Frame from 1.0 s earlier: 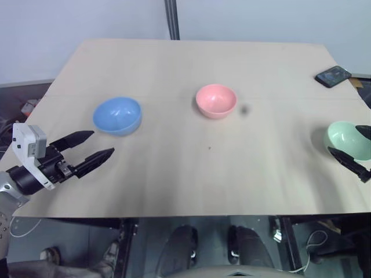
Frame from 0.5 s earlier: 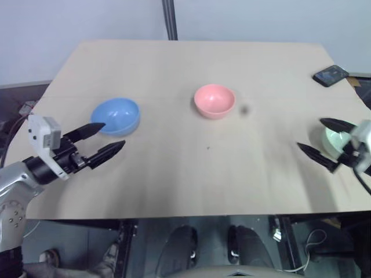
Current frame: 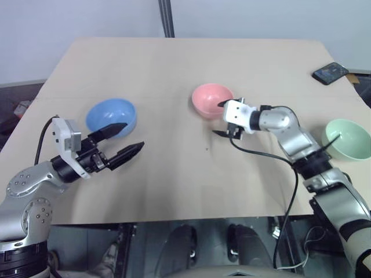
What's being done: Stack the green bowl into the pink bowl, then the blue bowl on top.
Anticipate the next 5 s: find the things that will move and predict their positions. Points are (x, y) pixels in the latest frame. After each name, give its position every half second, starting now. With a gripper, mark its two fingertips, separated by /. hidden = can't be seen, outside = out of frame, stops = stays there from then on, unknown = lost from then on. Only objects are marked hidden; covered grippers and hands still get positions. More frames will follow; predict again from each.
pink bowl: (213, 101) (216, 99) (211, 109) (211, 139) (212, 138) (209, 138) (210, 138) (212, 138) stops
green bowl: (347, 140) (341, 136) (344, 138) (345, 138) (349, 139) (349, 130) (294, 119) (226, 132) (211, 135) (212, 136) (214, 136)
blue bowl: (111, 118) (104, 120) (108, 119) (109, 118) (113, 117) (109, 118) (108, 118) (112, 117) (110, 117) (110, 111) (180, 105)
left gripper: (128, 124)/(144, 142) (129, 126)/(147, 148) (131, 123)/(149, 145) (143, 118)/(158, 140) (166, 111)/(178, 134) (168, 113)/(179, 135) (154, 110)/(171, 130) (132, 111)/(155, 127) (120, 114)/(141, 127) (112, 117)/(124, 126) (183, 116)/(188, 125)
right gripper: (217, 105)/(212, 131) (215, 115)/(211, 120) (214, 126)/(211, 135) (235, 141)/(231, 158) (322, 120)/(298, 131) (331, 126)/(320, 131) (280, 123)/(271, 132) (220, 124)/(212, 150) (225, 108)/(214, 139) (237, 103)/(222, 133) (266, 109)/(247, 134)

